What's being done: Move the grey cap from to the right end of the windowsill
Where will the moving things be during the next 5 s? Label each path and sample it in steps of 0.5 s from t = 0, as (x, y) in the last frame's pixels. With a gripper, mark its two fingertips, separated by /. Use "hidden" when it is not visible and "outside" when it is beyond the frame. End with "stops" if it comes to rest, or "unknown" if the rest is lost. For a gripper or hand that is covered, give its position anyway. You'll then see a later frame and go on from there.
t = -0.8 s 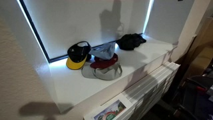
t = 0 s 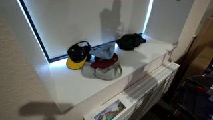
gripper: (179, 0)/outside outside (131, 22)/(121, 23) (117, 29)/(106, 31) (106, 41)/(94, 46) (103, 30)/(91, 32) (105, 27)/(94, 27) (107, 33)/(95, 33) (116, 34)/(105, 36) (116, 36)/(105, 37) (118, 42)/(107, 43)

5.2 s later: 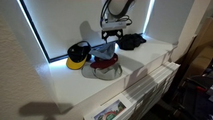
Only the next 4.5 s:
blue-grey cap: (104, 51) (104, 51) (104, 51) (104, 51) (103, 50) (103, 44) (118, 30) (143, 25) (155, 33) (160, 44)
gripper: (118, 42)/(107, 43) (118, 44)/(107, 45) (119, 48)/(108, 49) (117, 49)/(108, 50) (115, 50)/(111, 50) (104, 38)/(104, 38) (119, 19)/(119, 19) (147, 16)/(147, 16) (163, 22)/(163, 22) (153, 34)/(149, 31)

